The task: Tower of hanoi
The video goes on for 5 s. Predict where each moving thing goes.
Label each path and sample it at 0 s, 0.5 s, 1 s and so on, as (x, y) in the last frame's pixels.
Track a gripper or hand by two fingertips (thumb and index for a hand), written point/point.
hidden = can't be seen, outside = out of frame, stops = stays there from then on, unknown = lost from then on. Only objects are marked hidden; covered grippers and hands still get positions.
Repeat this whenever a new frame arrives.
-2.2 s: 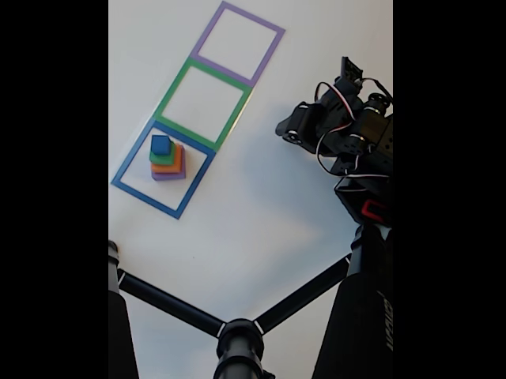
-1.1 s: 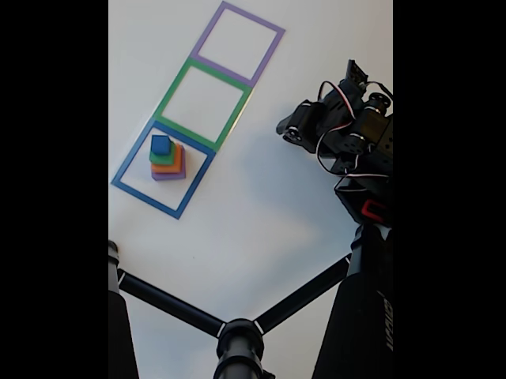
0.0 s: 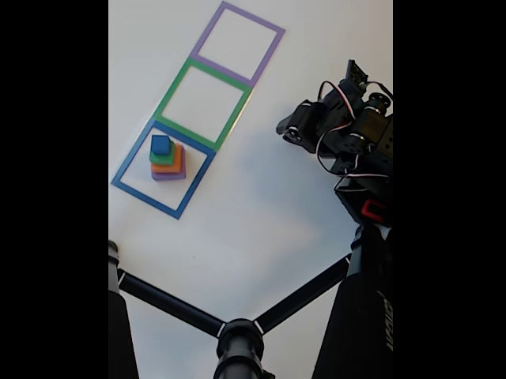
small blue cube: (161, 145) (161, 145) (161, 145) (159, 138) (204, 58) (241, 8) stops
green cube: (163, 153) (163, 153) (163, 153) (161, 147) (204, 69) (238, 18) stops
orange block: (166, 158) (166, 158) (166, 158) (164, 152) (205, 76) (239, 28) stops
large purple block: (168, 163) (168, 163) (168, 163) (166, 157) (205, 84) (237, 37) stops
human hand: outside outside (228, 127)/(149, 111) (193, 156)/(142, 150) (225, 92)/(188, 77) (259, 44)/(220, 12) outside outside outside outside outside

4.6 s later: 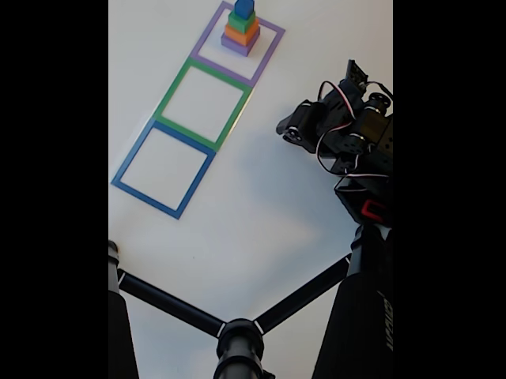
black robot gripper: (278, 130)/(281, 132) (274, 137)/(278, 138) (273, 132)/(277, 132) (275, 86)/(279, 88) (293, 43)/(297, 49) (294, 47)/(319, 25) (251, 44)/(289, 14) (251, 30)/(294, 3) (235, 25)/(281, 1) (222, 21)/(268, 0) (217, 21)/(259, 0)

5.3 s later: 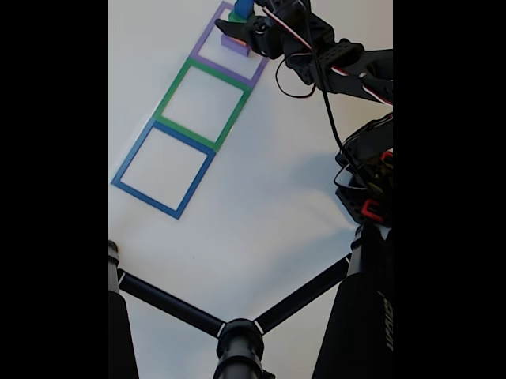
small blue cube: (244, 8) (244, 8) (243, 7) (242, 9) hidden (280, 27) (255, 61) (221, 86) (217, 90) (209, 96) (206, 100)
black robot gripper: (216, 22)/(255, 0) (228, 13)/(255, 0) (234, 9)/(253, 1) (240, 9)/(256, 1) (260, 14)/(273, 4) (270, 39)/(287, 19) (247, 72)/(261, 52) (213, 94)/(225, 77) (211, 98)/(222, 81) (201, 103)/(212, 88) (193, 111)/(208, 84)

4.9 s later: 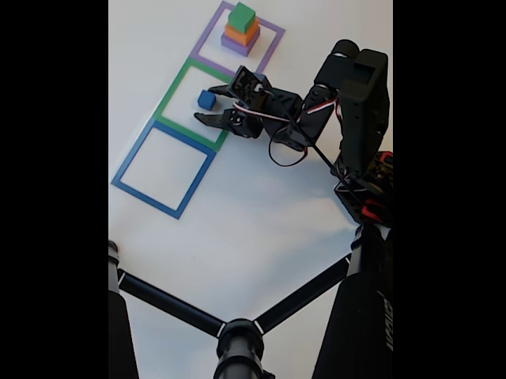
black robot gripper: (195, 115)/(210, 89) (211, 85)/(224, 63) (271, 57)/(279, 46) (295, 51)/(312, 36) (256, 50)/(290, 23) (230, 45)/(270, 13) (220, 36)/(259, 4) (216, 39)/(255, 7) (225, 29)/(253, 8) (229, 21)/(250, 7) (227, 15)/(247, 6)

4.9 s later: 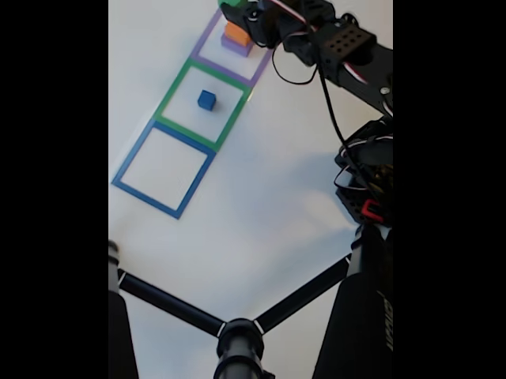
green cube: (231, 2) (258, 43) (274, 79) (266, 113) (242, 140) (210, 151) (179, 162) (168, 165) stops
black robot gripper: (221, 6)/(242, 0) (249, 52)/(268, 31) (266, 94)/(280, 61) (259, 128)/(267, 94) (237, 153)/(241, 123) (206, 163)/(210, 135) (175, 174)/(179, 148) (165, 185)/(168, 151) (162, 165)/(167, 132) (211, 122)/(216, 103) (289, 79)/(294, 67)

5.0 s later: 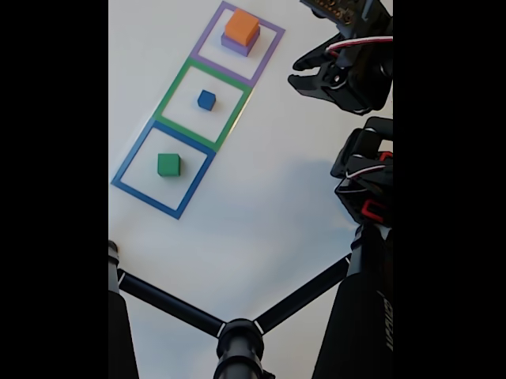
small blue cube: (206, 100) (206, 100) (206, 100) (206, 100) (206, 100) (206, 100) (206, 100) (206, 94) (204, 84) (203, 73) (234, 88)
black robot gripper: (289, 79)/(294, 67) (293, 84)/(304, 62) (215, 104)/(238, 66) (203, 109)/(224, 71) (190, 113)/(210, 76) (191, 121)/(210, 84) (195, 116)/(210, 87) (195, 104)/(209, 82) (195, 94)/(208, 73) (195, 83)/(208, 64) (227, 102)/(239, 78)

